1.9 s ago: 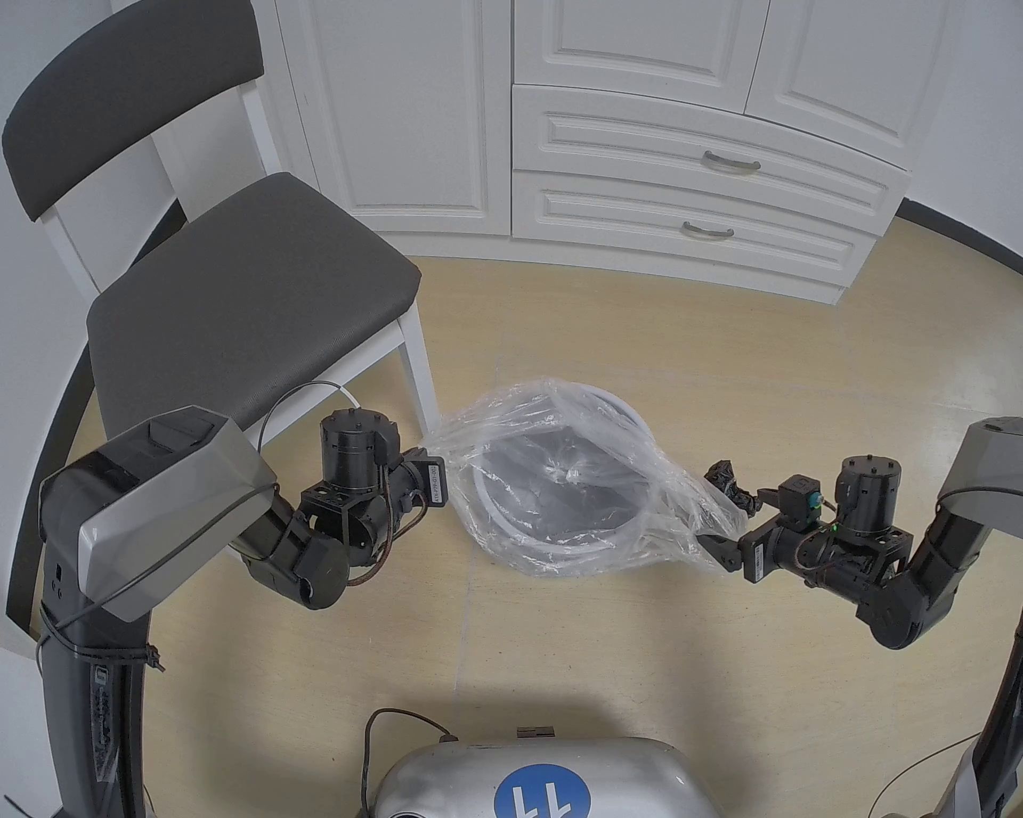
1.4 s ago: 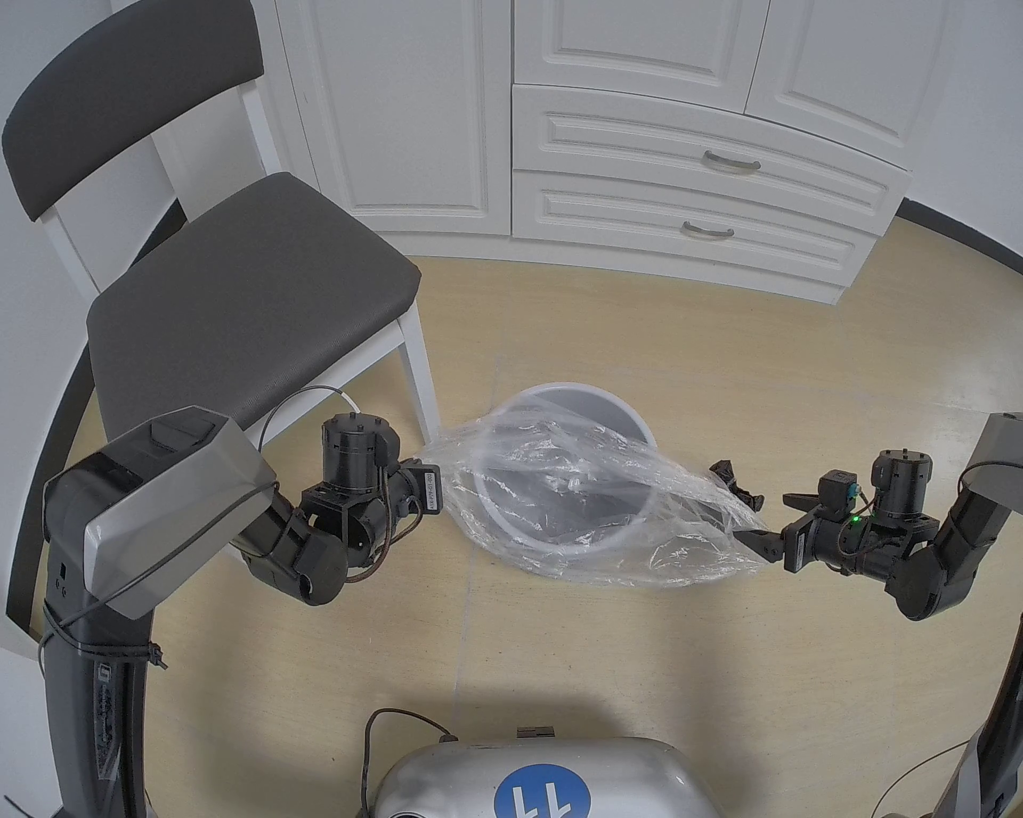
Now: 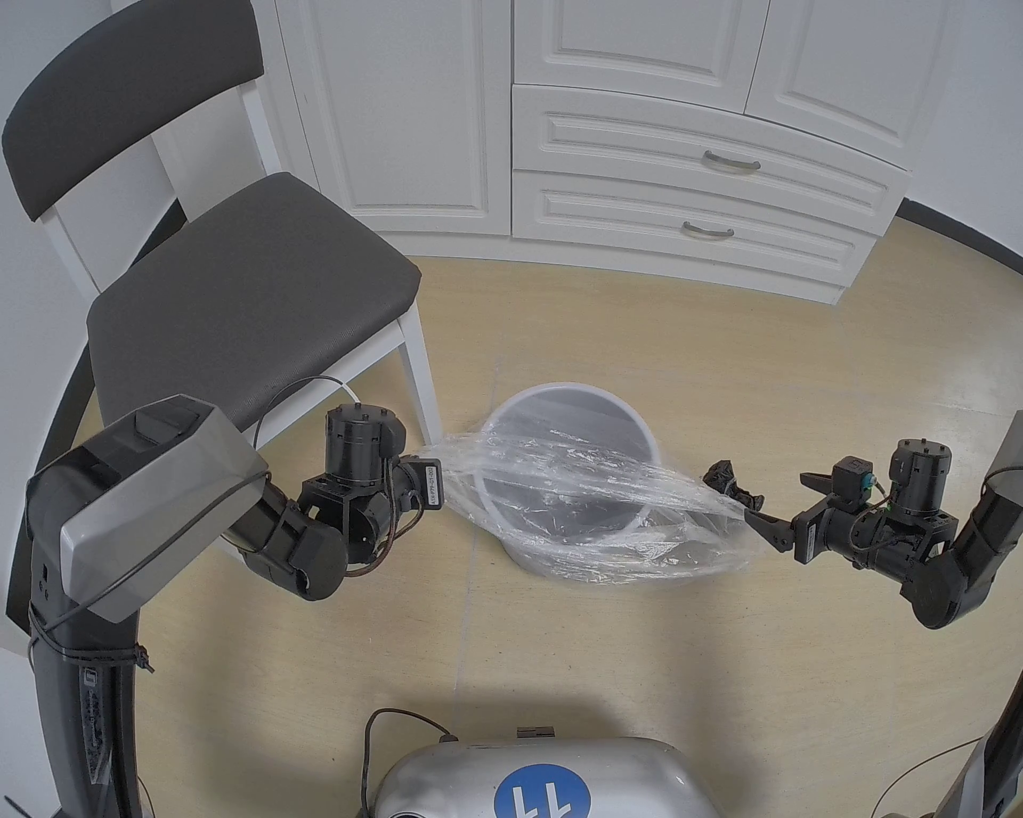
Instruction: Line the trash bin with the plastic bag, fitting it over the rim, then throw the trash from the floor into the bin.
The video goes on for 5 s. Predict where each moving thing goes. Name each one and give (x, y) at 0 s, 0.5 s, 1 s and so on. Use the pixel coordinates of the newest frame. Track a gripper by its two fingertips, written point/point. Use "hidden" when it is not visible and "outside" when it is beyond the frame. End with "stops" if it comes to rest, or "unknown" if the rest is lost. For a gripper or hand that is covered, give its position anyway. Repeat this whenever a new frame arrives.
clear plastic bag: (583, 506) (578, 505) (570, 505) (564, 505) (563, 505) (563, 505) (561, 505) (563, 476) (571, 464) (568, 457) (565, 457)
robot's left gripper: (412, 463)/(416, 463) (421, 465)/(425, 465) (378, 490)/(452, 507) (360, 481)/(436, 500) (357, 477)/(433, 500) (359, 477)/(435, 506) (356, 474)/(433, 503) (356, 463)/(434, 491) (362, 465)/(441, 495) (370, 470)/(449, 501) (378, 461)/(457, 490)
robot's right gripper: (749, 513)/(802, 479) (679, 530)/(750, 485) (614, 538)/(689, 495) (596, 534)/(670, 492) (579, 556)/(624, 481) (567, 523)/(608, 449) (585, 479)/(588, 475) (580, 380)/(583, 377) (580, 371)/(584, 370) (560, 338)/(596, 325) (540, 367)/(613, 335)

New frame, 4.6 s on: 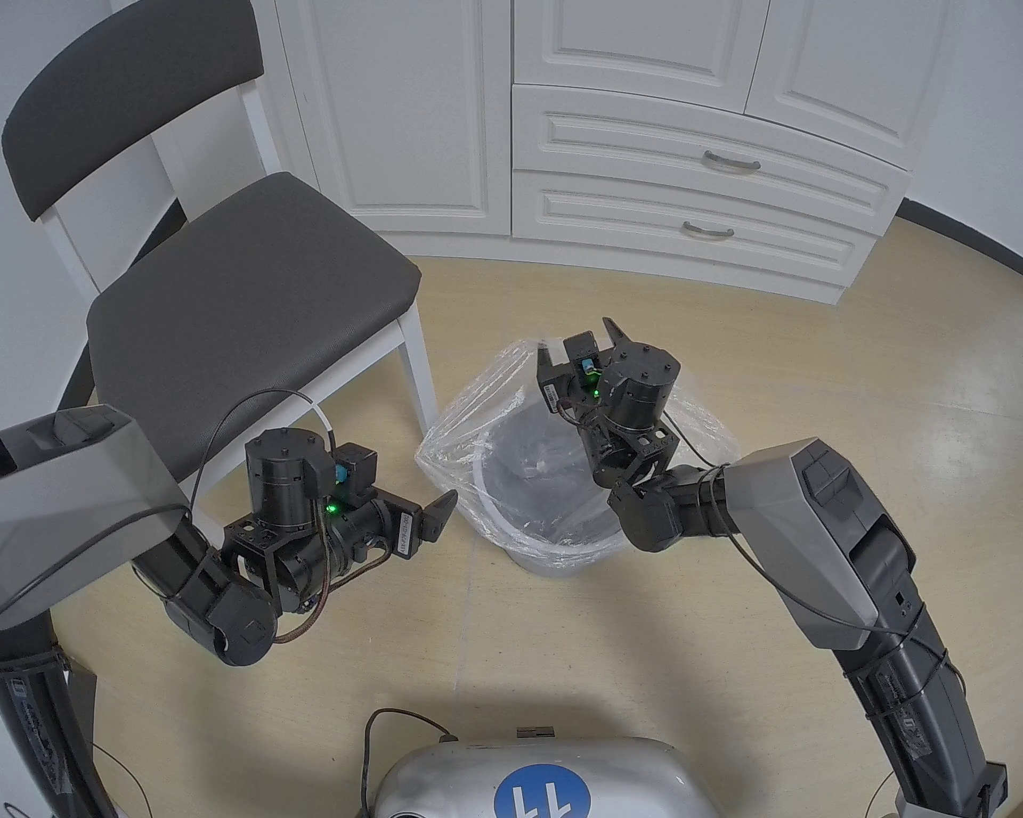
clear plastic bag: (567, 455) (564, 457) (565, 458) (566, 458) (564, 460) (562, 464) (561, 475) (560, 480) (557, 489) (554, 499) (553, 505)
robot's left gripper: (373, 465)/(452, 496) (377, 460)/(457, 488) (380, 435)/(460, 449) (385, 430)/(460, 423) (384, 428)/(455, 417) (379, 422)/(448, 407) (379, 434)/(446, 419) (381, 440)/(448, 426) (373, 453)/(441, 442) (374, 471)/(443, 462) (377, 493)/(443, 486)
robot's right gripper: (543, 345)/(607, 322) (546, 383)/(619, 350) (612, 431)/(690, 425) (627, 416)/(697, 429) (632, 402)/(697, 423) (618, 379)/(675, 410) (624, 390)/(676, 423) (623, 385)/(680, 418) (655, 405)/(717, 431) (653, 471)/(713, 487) (640, 508)/(699, 520)

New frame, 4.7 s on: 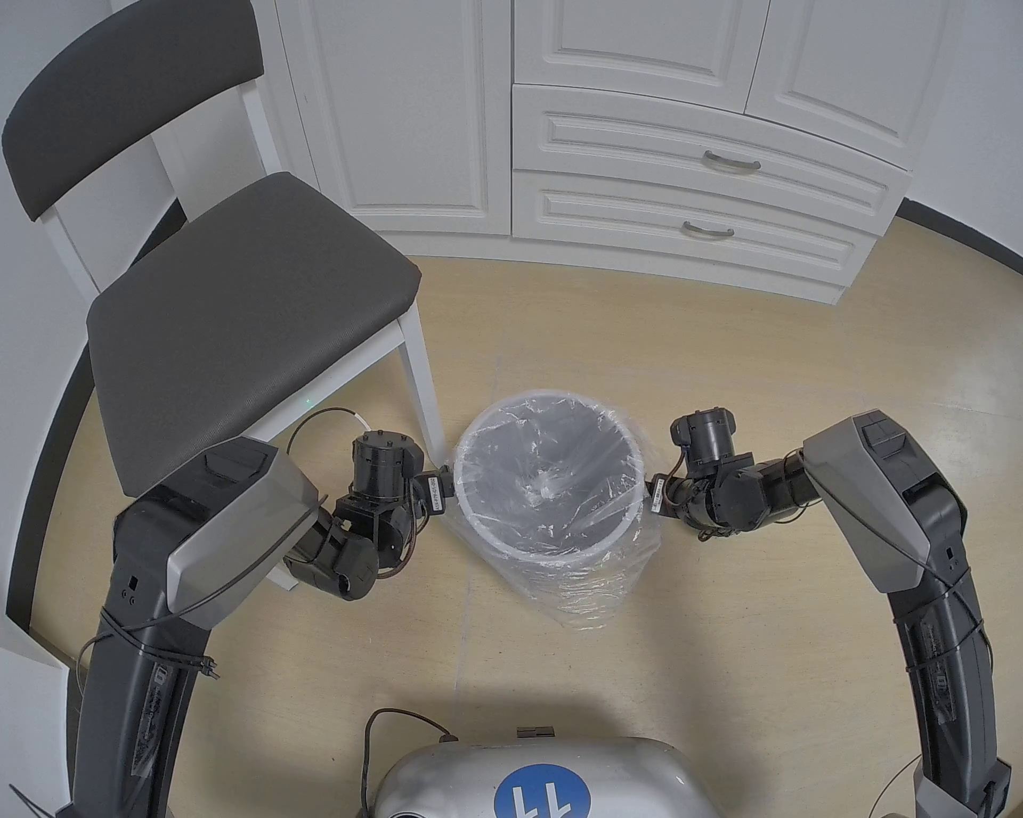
robot's left gripper: (376, 481)/(444, 474) (376, 496)/(442, 489) (370, 499)/(433, 492) (368, 510)/(430, 503) (362, 516)/(423, 512) (354, 492)/(414, 489) (356, 471)/(420, 469) (383, 500)/(445, 500) (397, 529)/(456, 525) (387, 522)/(448, 517) (374, 526)/(440, 542)
robot's right gripper: (643, 495)/(703, 508) (638, 507)/(697, 520) (629, 520)/(688, 532) (628, 522)/(687, 533) (635, 508)/(696, 519) (639, 510)/(701, 518) (640, 511)/(701, 520) (638, 516)/(699, 524) (634, 528)/(695, 535) (637, 529)/(698, 535) (677, 518)/(740, 508)

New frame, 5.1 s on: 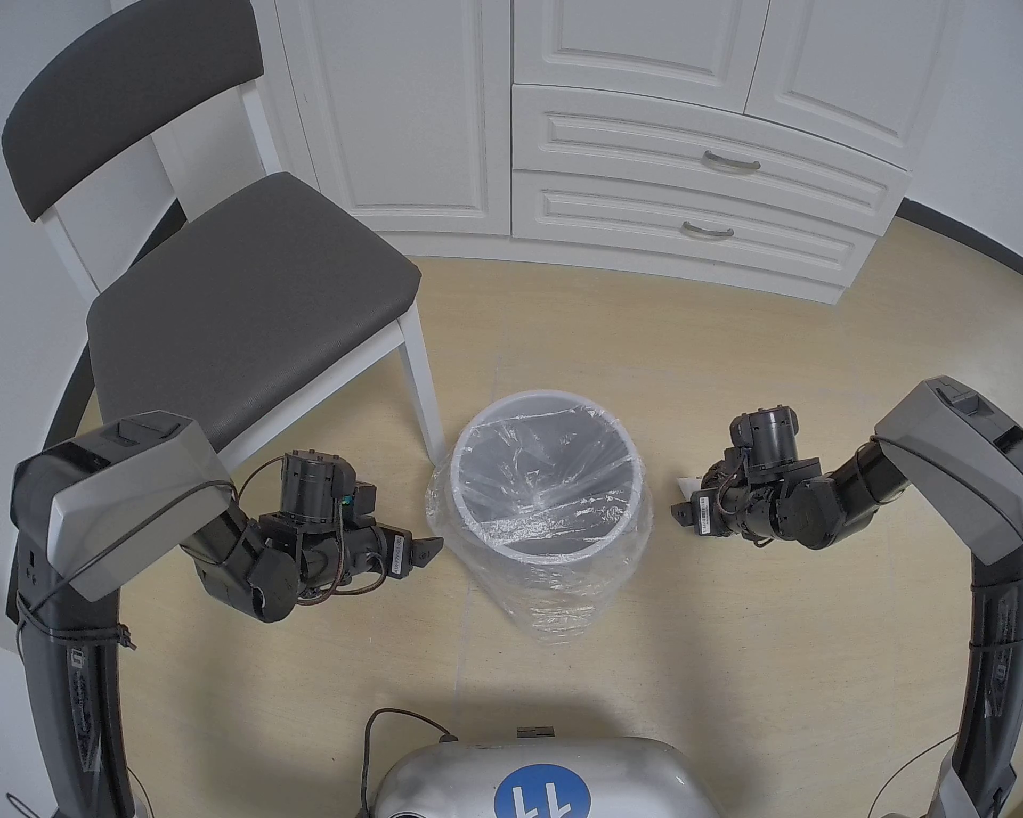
robot's left gripper: (372, 525)/(439, 543) (363, 501)/(432, 521) (360, 489)/(430, 509) (359, 485)/(429, 505) (360, 487)/(430, 507) (359, 485)/(429, 505) (359, 482)/(429, 502) stops
robot's right gripper: (674, 509)/(739, 498) (605, 478)/(683, 475) (516, 466)/(593, 484) (509, 475)/(578, 499) (522, 512)/(600, 527) (480, 464)/(551, 492) (479, 501)/(553, 522) (471, 483)/(545, 508) (482, 450)/(545, 482) (491, 480)/(554, 509) (477, 488)/(545, 516)

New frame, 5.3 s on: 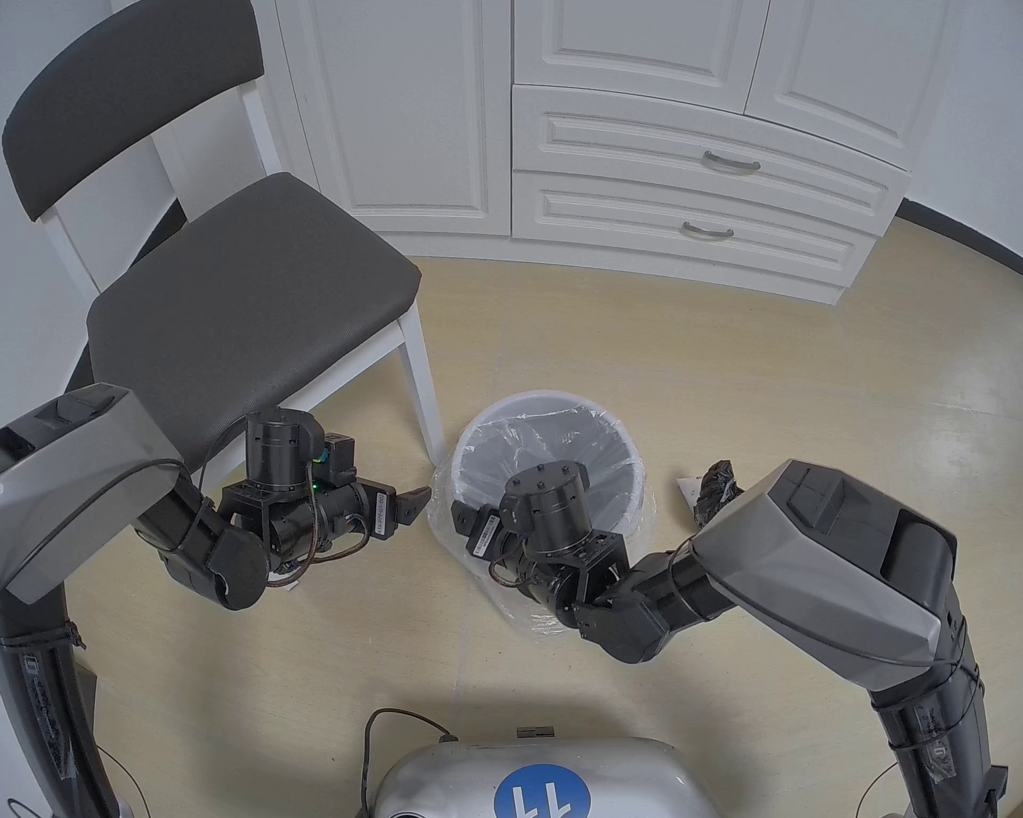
robot's right gripper: (458, 508)/(531, 533) (447, 544)/(524, 564) (439, 552)/(519, 571) (455, 553)/(530, 572) (456, 548)/(534, 566) (479, 459)/(558, 488) (490, 442)/(555, 479) (485, 456)/(542, 495) (506, 466)/(569, 496) (499, 496)/(571, 517) (515, 533)/(593, 544)

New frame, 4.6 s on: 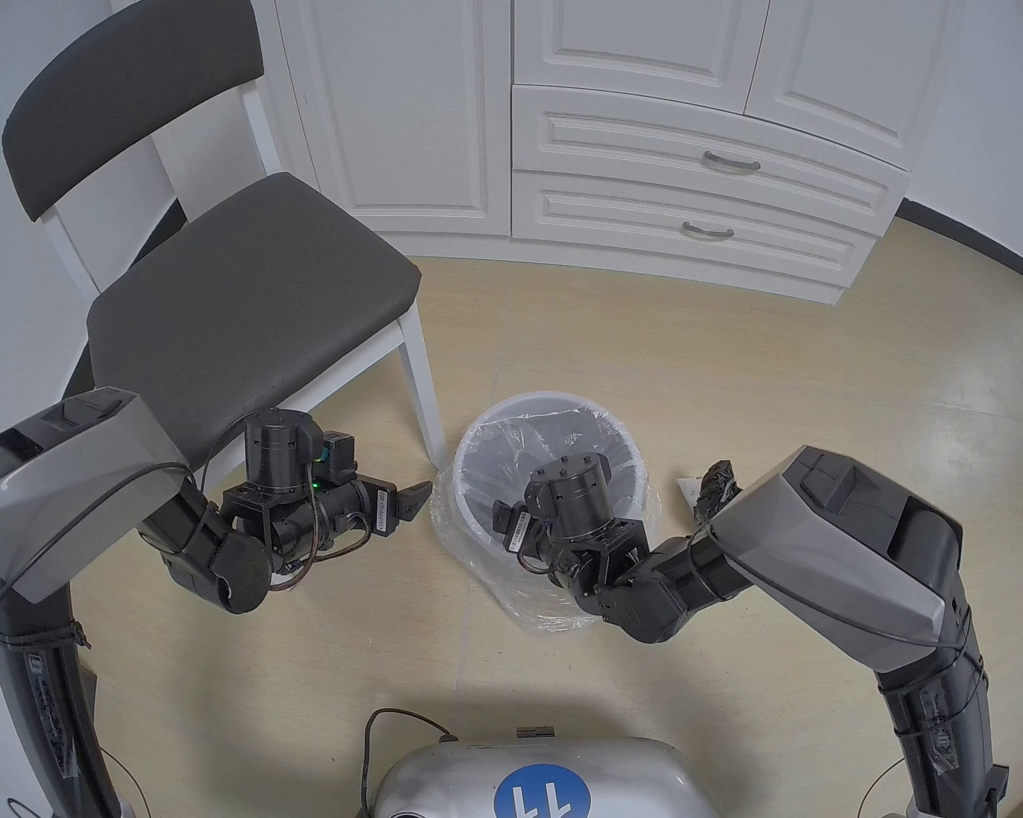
robot's left gripper: (356, 469)/(427, 488) (355, 466)/(426, 485) (355, 466)/(427, 485) (402, 499)/(480, 531) (402, 533)/(481, 567) (365, 551)/(424, 597) (389, 510)/(436, 558) (427, 502)/(470, 551) (454, 527)/(457, 530) (460, 524)/(462, 527) (438, 496)/(476, 538)
robot's right gripper: (501, 507)/(575, 524) (514, 526)/(592, 539) (515, 495)/(595, 512) (510, 521)/(600, 520) (556, 536)/(646, 497) (698, 505)/(777, 476) (724, 473)/(802, 448) (737, 447)/(816, 424) (744, 444)/(822, 420) (740, 451)/(817, 427) (739, 462)/(814, 436)

